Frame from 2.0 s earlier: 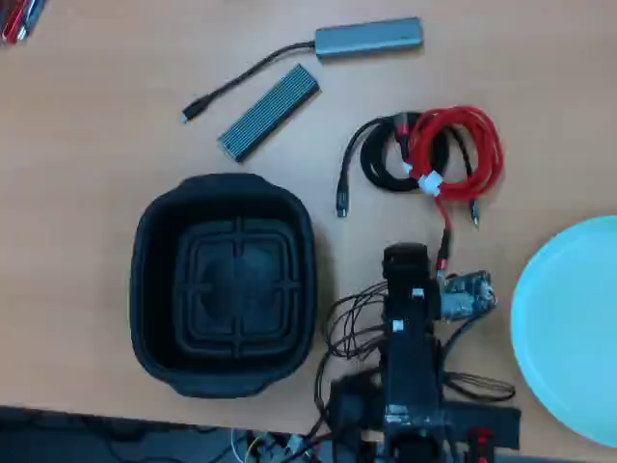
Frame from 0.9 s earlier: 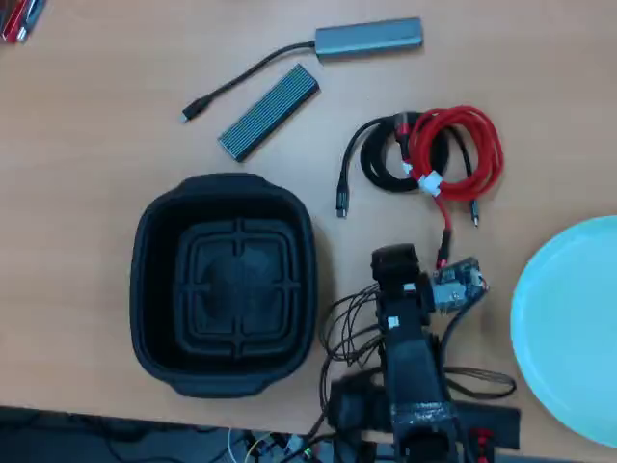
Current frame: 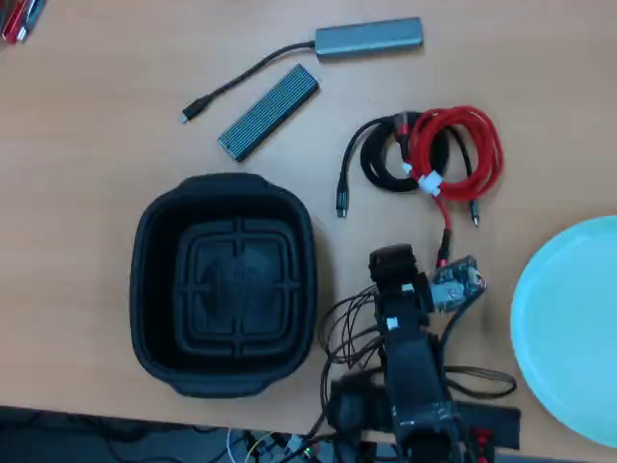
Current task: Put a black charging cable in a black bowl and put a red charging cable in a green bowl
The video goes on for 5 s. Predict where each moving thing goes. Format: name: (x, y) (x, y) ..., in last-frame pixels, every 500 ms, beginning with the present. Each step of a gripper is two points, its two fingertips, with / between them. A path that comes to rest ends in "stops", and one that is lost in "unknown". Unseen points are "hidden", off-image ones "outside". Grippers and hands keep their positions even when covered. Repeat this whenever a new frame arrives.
black robot gripper: (391, 269)/(398, 268) (391, 269)/(397, 268) (389, 269)/(396, 268) (391, 270)/(398, 269) (393, 277)/(400, 276) (391, 284)/(394, 275) (375, 234)/(371, 210) (371, 223)/(359, 189) (368, 210)/(358, 170) (367, 183)/(355, 138) (379, 181)/(371, 136)

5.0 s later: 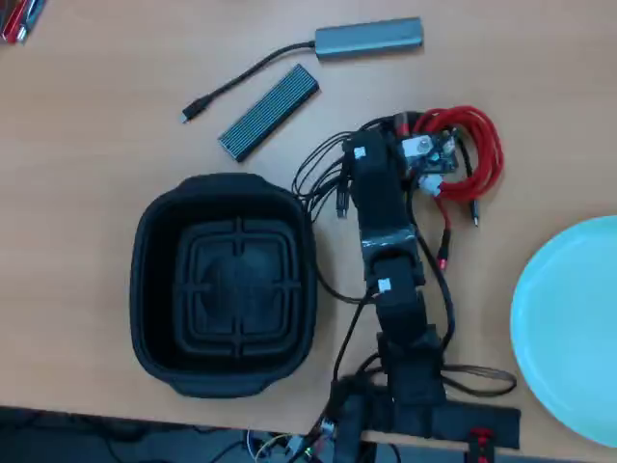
black charging cable: (404, 156) (402, 156) (390, 180) (368, 183) (345, 185) (312, 207) (277, 235) (241, 263) (230, 273) (224, 280) (216, 270)
red charging cable: (452, 162) (452, 163) (443, 170) (438, 163) (434, 156) stops
black robot gripper: (379, 181)/(371, 136) (373, 177)/(365, 141) (371, 167)/(369, 158) (358, 176)/(355, 168) (345, 185)/(341, 177) (312, 210)/(308, 204) (275, 239)/(269, 234) (237, 268)/(230, 264) (230, 279)/(214, 270) (230, 286)/(203, 270) (241, 266)/(214, 246)

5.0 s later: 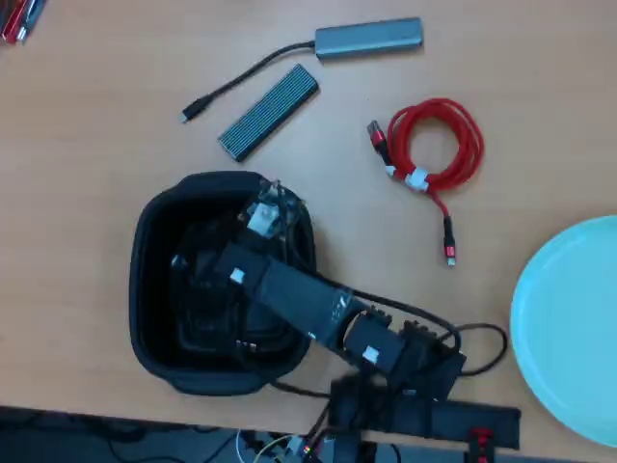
black charging cable: (216, 270) (228, 265) (246, 258) stops
red charging cable: (433, 154) (433, 154) (433, 154) (435, 153) (437, 152) (440, 151) (440, 151) (443, 165) (448, 188) (509, 227) (565, 282)
black square bowl: (223, 284) (235, 279) (254, 272) stops
black robot gripper: (241, 266)/(214, 246) (311, 184)/(296, 154) (293, 212)/(273, 176) (333, 204)/(319, 166) (372, 195)/(365, 156) (412, 186)/(412, 146) (416, 176)/(417, 157) (427, 176)/(428, 167) (441, 182)/(443, 174) (511, 214)/(516, 208) (564, 268)/(573, 262)

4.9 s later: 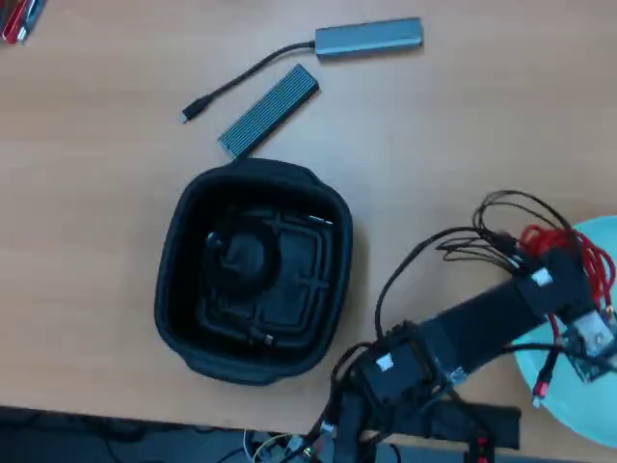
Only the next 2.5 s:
red charging cable: (564, 278) (567, 301) (585, 291) (602, 282) (609, 278) (609, 278)
black robot gripper: (563, 263)/(570, 258) (567, 287)/(586, 275) (500, 215)/(514, 208) (433, 144)/(442, 141) (404, 140)/(411, 140) (403, 165)/(410, 165)

